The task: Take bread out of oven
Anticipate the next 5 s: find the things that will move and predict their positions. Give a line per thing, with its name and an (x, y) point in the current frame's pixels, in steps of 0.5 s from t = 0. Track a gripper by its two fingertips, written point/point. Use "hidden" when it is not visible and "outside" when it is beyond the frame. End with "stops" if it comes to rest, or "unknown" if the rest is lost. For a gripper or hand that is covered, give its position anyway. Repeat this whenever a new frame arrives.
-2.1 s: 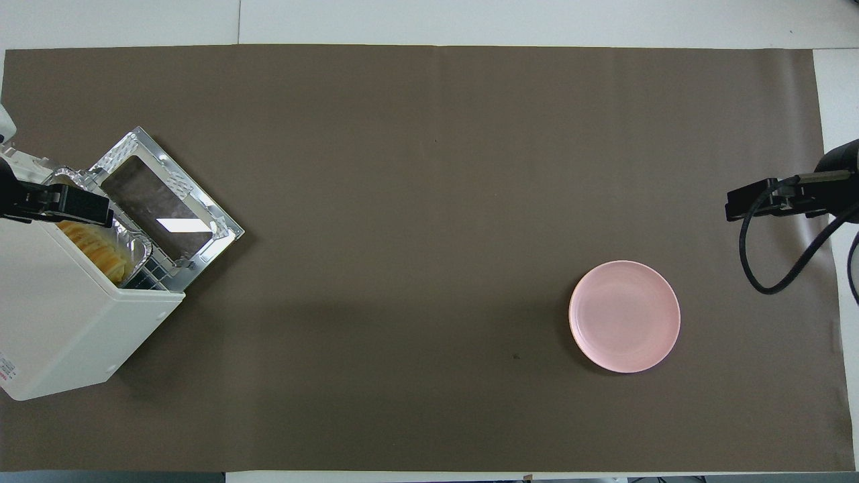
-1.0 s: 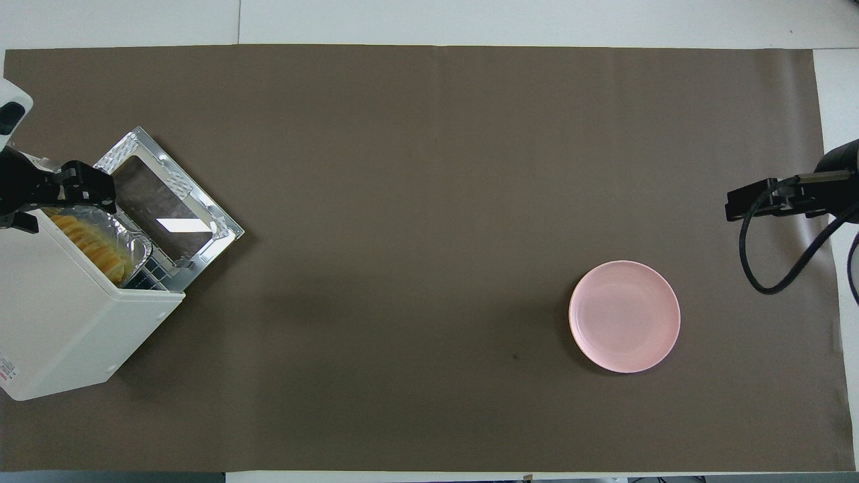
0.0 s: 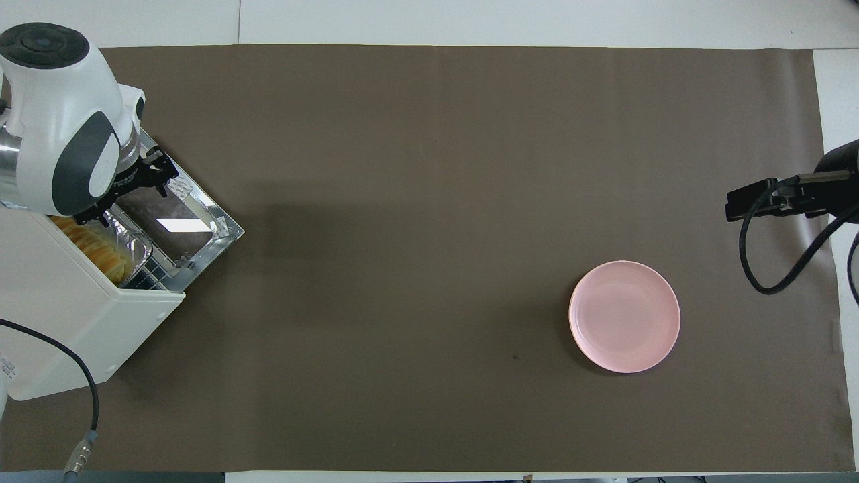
aluminium foil tray: (91, 240) (91, 240) (91, 240) (93, 239) (106, 233) (129, 221) (234, 186) (339, 204) (367, 215) (395, 219) (425, 240)
golden ridged bread loaf: (89, 248) (89, 248) (89, 248) (90, 247) (100, 241) (121, 228) (227, 193) (331, 210) (360, 222) (387, 225) (415, 243)
robot's left gripper: (156, 191)/(102, 220) (158, 189)/(106, 217) (151, 191)/(101, 219) (150, 190)/(103, 215) (132, 202)/(121, 208) (135, 186)/(135, 186) (253, 151)/(253, 151) (366, 172)/(366, 172) (398, 182)/(398, 182) (424, 187)/(423, 187) (466, 236)/(465, 236)

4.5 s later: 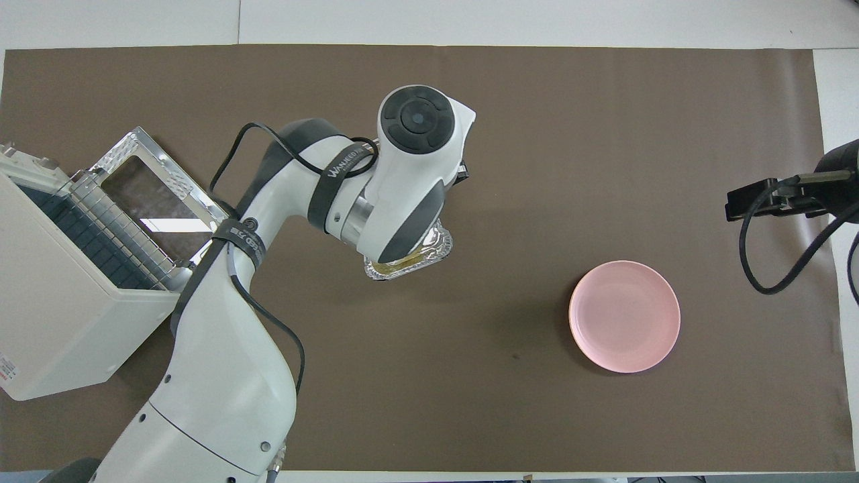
aluminium foil tray: (396, 219) (426, 241) (451, 260) (459, 265) stops
golden ridged bread loaf: (388, 225) (416, 244) (440, 260) (448, 266) stops
robot's left gripper: (427, 189)/(427, 189) (467, 237)/(466, 237) (483, 258)/(482, 258) (495, 257)/(490, 257) (514, 247)/(471, 246) (487, 182)/(432, 189) (258, 134)/(186, 140) (130, 169)/(57, 184) (122, 217)/(47, 218) (137, 224)/(62, 221) (133, 224)/(58, 221)
robot's right gripper: (806, 208)/(733, 212) (806, 208)/(733, 212) (806, 208)/(733, 212) (806, 208)/(733, 212) (806, 208)/(733, 212) (806, 208)/(733, 212) (806, 208)/(733, 212) (808, 208)/(735, 212) (779, 217)/(708, 223) (652, 256)/(592, 267) (597, 265)/(542, 269)

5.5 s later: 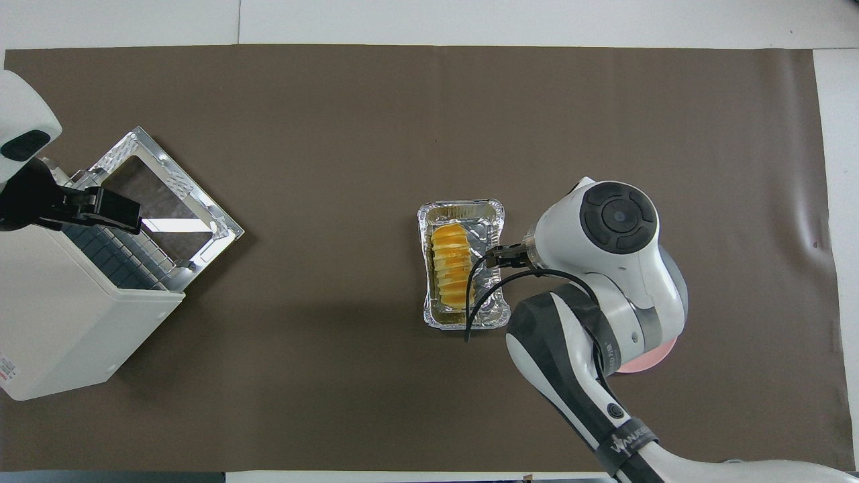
aluminium foil tray: (463, 264) (463, 264) (463, 264) (468, 261) (501, 241) (556, 224) (612, 208) (630, 202) stops
golden ridged bread loaf: (452, 266) (452, 266) (452, 266) (457, 262) (490, 242) (543, 227) (596, 212) (615, 206) stops
robot's right gripper: (557, 257)/(506, 261) (533, 257)/(485, 258) (518, 265)/(483, 265) (497, 268)/(496, 268) (537, 241)/(536, 241) (631, 204)/(630, 204) (659, 211)/(659, 211) (659, 209)/(654, 208) (678, 198)/(639, 197) (660, 195)/(615, 197) (647, 208)/(603, 211)

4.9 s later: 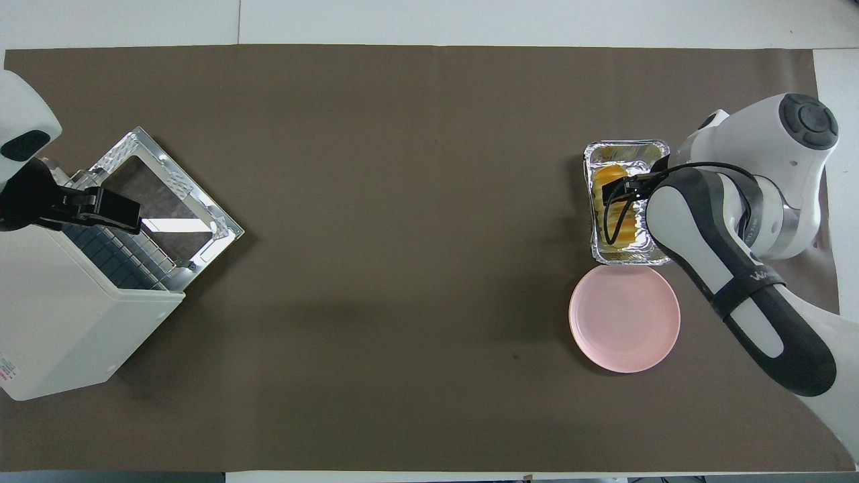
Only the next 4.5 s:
golden ridged bread loaf: (615, 207) (615, 207) (615, 207) (636, 223) (657, 277) (646, 310) (629, 314) (618, 318) stops
robot's right gripper: (648, 205)/(604, 208) (635, 214)/(608, 216) (624, 213)/(619, 213) (648, 213)/(644, 213) (668, 291)/(663, 291) (651, 334)/(647, 334) (636, 323)/(633, 323) (633, 323)/(621, 323) (689, 276)/(637, 274) (770, 221)/(703, 220)

